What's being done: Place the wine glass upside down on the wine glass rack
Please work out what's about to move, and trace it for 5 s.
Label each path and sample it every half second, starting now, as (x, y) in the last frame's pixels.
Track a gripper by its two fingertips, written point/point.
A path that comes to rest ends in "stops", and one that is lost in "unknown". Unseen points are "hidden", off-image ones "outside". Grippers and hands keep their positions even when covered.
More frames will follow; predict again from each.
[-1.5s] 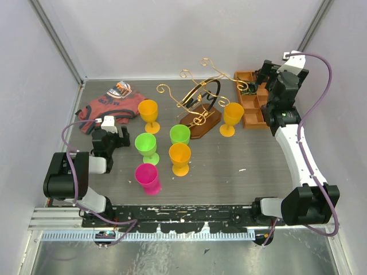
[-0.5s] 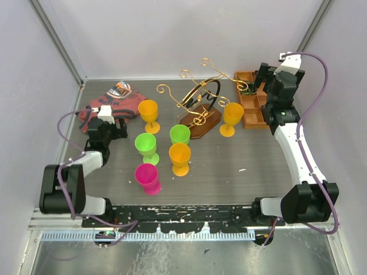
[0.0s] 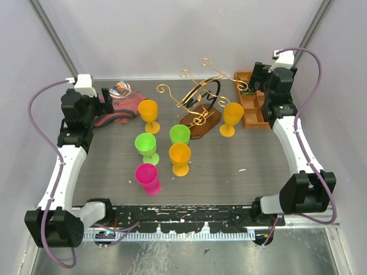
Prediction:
robot's left gripper: (89, 98)/(111, 98) (84, 61)/(107, 63) (118, 60)/(136, 68) (146, 68)/(161, 79) (152, 74)/(166, 85) (154, 81)/(168, 91) (155, 83)/(169, 92) (151, 80)/(166, 91) (145, 56)/(162, 68) (154, 58)/(170, 67) (157, 54)/(173, 62)
robot's right gripper: (255, 75)/(278, 78) (248, 78)/(270, 79) (241, 72)/(263, 73) (236, 84)/(256, 86) (235, 85)/(255, 87) (234, 81)/(254, 83) (232, 77)/(250, 78) (226, 72)/(244, 72) (228, 71)/(247, 70) (245, 77)/(267, 77) (243, 109)/(264, 111)

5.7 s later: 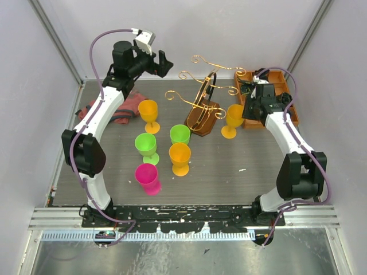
orange plastic wine glass: (233, 120) (248, 110) (266, 70) (225, 36) (186, 40) (173, 42) (169, 46) (168, 49) (158, 42) (140, 27) (158, 57)
robot's left gripper: (157, 56)/(172, 63) (152, 53)/(169, 59) (149, 33)/(166, 35) (154, 41)/(158, 25) (162, 44)/(156, 27) (165, 44)/(161, 30) (162, 43)/(159, 32) (161, 43)/(160, 36) (157, 34)/(157, 34) (128, 7)/(128, 7) (161, 45)/(161, 45)
robot's right gripper: (243, 115)/(248, 116) (262, 105)/(262, 105) (286, 67)/(286, 67) (239, 34)/(239, 34) (201, 38)/(201, 38) (188, 41)/(188, 40) (185, 44)/(185, 44) (183, 47)/(183, 47) (178, 50)/(188, 43) (187, 58)/(209, 45) (204, 65)/(229, 52)

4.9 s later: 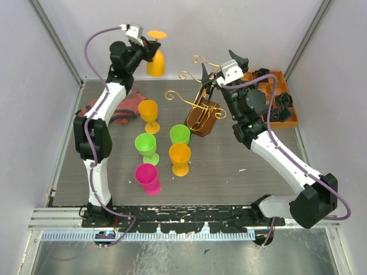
orange plastic wine glass: (156, 56) (172, 66) (183, 75) (185, 80) (184, 86) (187, 89) (188, 91) (189, 84) (184, 85) stops
gold wire rack with wooden base: (204, 101) (204, 101) (204, 101) (205, 102) (207, 105) stops
robot's left gripper: (158, 42)/(158, 42) (174, 54)/(174, 54) (189, 65)/(189, 65) (189, 68)/(189, 68) (190, 77)/(190, 77) (192, 78)/(192, 78) (192, 79)/(192, 79) (192, 73)/(192, 73) (185, 73)/(185, 73) (187, 76)/(187, 77) (184, 77)/(191, 82)
robot's right gripper: (203, 63)/(228, 50) (206, 71)/(230, 58) (206, 72)/(230, 59) (207, 72)/(231, 59) (206, 73)/(230, 59) (204, 74)/(227, 60) (204, 74)/(226, 61) stops

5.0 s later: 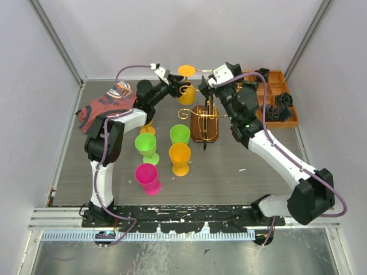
orange plastic wine glass: (145, 120) (145, 120) (144, 120) (144, 120) (145, 120) (141, 111) (147, 77) (161, 36) (171, 33) (173, 36) (177, 39)
robot's left gripper: (183, 77)/(190, 82) (172, 72)/(181, 79) (143, 77)/(159, 84) (121, 101)/(139, 106) (125, 111)/(136, 114) (134, 111)/(134, 111) (114, 58)/(114, 58) (148, 38)/(148, 38) (154, 40)/(154, 40) (156, 42)/(156, 42) (160, 44)/(160, 44)
robot's right gripper: (203, 75)/(226, 63) (201, 73)/(224, 61) (204, 70)/(227, 61) (206, 70)/(229, 62) (205, 68)/(228, 61) (207, 68)/(230, 61) (200, 59)/(223, 53) (189, 45)/(203, 47) (184, 41)/(184, 48) (187, 31)/(181, 36) (185, 26)/(179, 29)

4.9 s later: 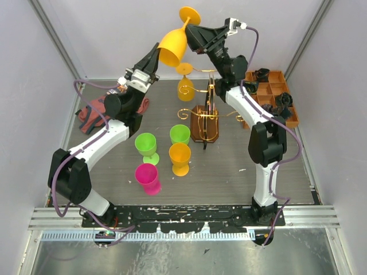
orange plastic wine glass: (177, 39) (178, 40) (193, 37) (237, 43) (261, 70) (254, 88) (244, 90) (238, 87) (229, 86) (228, 84) (231, 86)
robot's left gripper: (160, 43)/(160, 43) (161, 44)/(161, 44) (153, 53)/(173, 67) (136, 51)/(158, 61) (125, 48)/(147, 52) (117, 52)/(137, 53) (116, 54)/(136, 55) stops
robot's right gripper: (185, 26)/(180, 29) (183, 27)/(182, 27) (190, 18)/(190, 18) (254, 25)/(255, 25) (269, 67)/(270, 67) (257, 78)/(259, 77) (247, 80)/(248, 79) (236, 78)/(237, 77) (229, 77)/(230, 77) (229, 74)/(230, 73) (233, 77)/(234, 76)

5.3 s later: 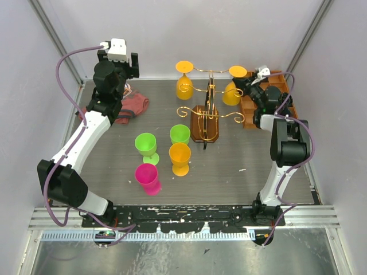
robot's left gripper: (114, 57)/(135, 58) (114, 57)/(134, 58) (112, 59)/(134, 60) (108, 67)/(131, 68) (117, 82)/(138, 84) (118, 90)/(138, 91) (97, 100)/(117, 97) (90, 107)/(110, 102) (89, 110)/(109, 104) stops
robot's right gripper: (234, 78)/(235, 78) (230, 80)/(231, 79) (233, 87)/(241, 84) (249, 84)/(260, 82) (257, 59)/(272, 57) (187, 83)/(198, 76) (145, 112)/(153, 103) (134, 133)/(140, 123) (137, 141)/(143, 131) (136, 152)/(141, 142) (140, 154)/(145, 146)

